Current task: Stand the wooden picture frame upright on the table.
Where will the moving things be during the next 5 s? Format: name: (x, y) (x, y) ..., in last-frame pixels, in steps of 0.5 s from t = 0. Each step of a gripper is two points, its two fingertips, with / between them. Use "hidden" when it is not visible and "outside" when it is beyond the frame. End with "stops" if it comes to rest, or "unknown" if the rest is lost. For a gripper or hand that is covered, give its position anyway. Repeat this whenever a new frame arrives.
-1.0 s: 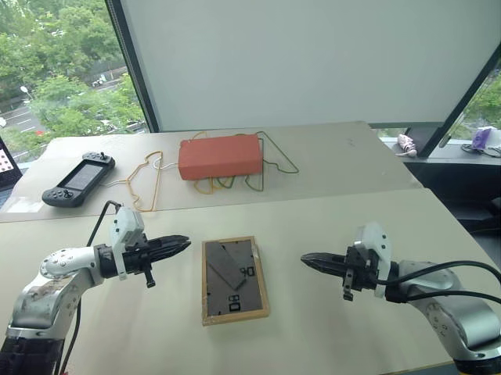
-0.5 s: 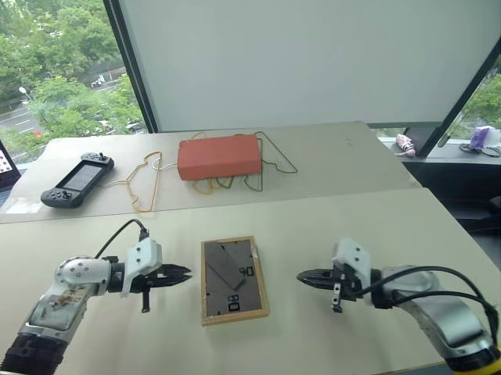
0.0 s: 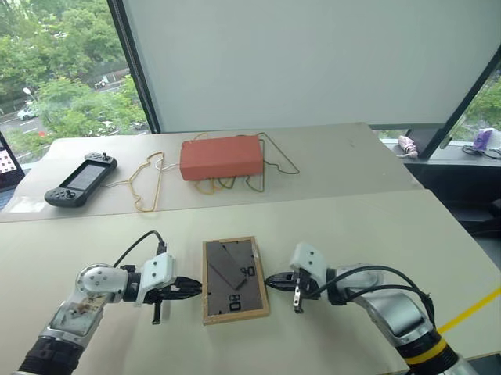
wooden picture frame: (234, 280) (234, 280) (241, 282) (233, 289) (219, 288) (220, 289) (225, 291) (233, 277) (236, 267) (236, 268) (240, 270)
left gripper: (201, 284)/(202, 291) (203, 251)/(200, 284) (219, 260)/(215, 295) (224, 267)/(220, 304) (197, 270)/(195, 305) (195, 282)/(190, 317) (209, 288)/(208, 319) (213, 282)/(216, 298) (217, 273)/(220, 289) (218, 274)/(221, 290) (221, 276)/(224, 291)
right gripper: (265, 280)/(265, 283) (270, 281)/(269, 284) (271, 283)/(271, 287) (271, 296)/(270, 299) (271, 300)/(269, 303) (261, 300)/(260, 303) (254, 300)/(254, 304) (261, 301)/(261, 304) (274, 224)/(272, 227) (249, 225)/(239, 241) (234, 238)/(229, 247)

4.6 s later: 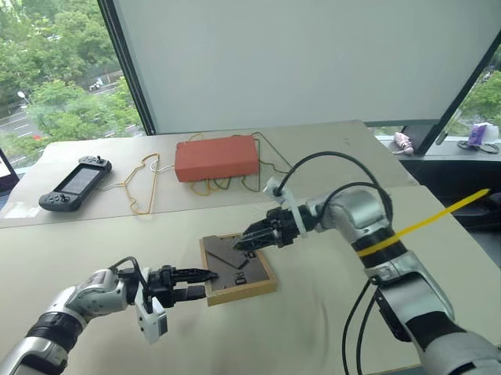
wooden picture frame: (237, 269) (241, 270) (243, 264) (246, 256) (249, 247) (252, 245) (264, 233) (277, 225) (271, 240) stops
left gripper: (218, 275)/(222, 291) (222, 276)/(225, 291) (224, 270)/(227, 284) (227, 261)/(230, 276) (230, 251)/(234, 267) (232, 248)/(235, 264) (224, 235)/(231, 259) (215, 220)/(228, 255) (221, 225)/(235, 260) (204, 226)/(222, 254) (166, 225)/(193, 239)
right gripper: (240, 237)/(233, 248) (233, 239)/(228, 247) (243, 241)/(240, 246) (251, 233)/(250, 254) (258, 226)/(261, 261) (261, 230)/(267, 259) (274, 224)/(274, 245) (290, 216)/(286, 232) (288, 229)/(284, 246) (302, 240)/(294, 258) (331, 249)/(312, 262)

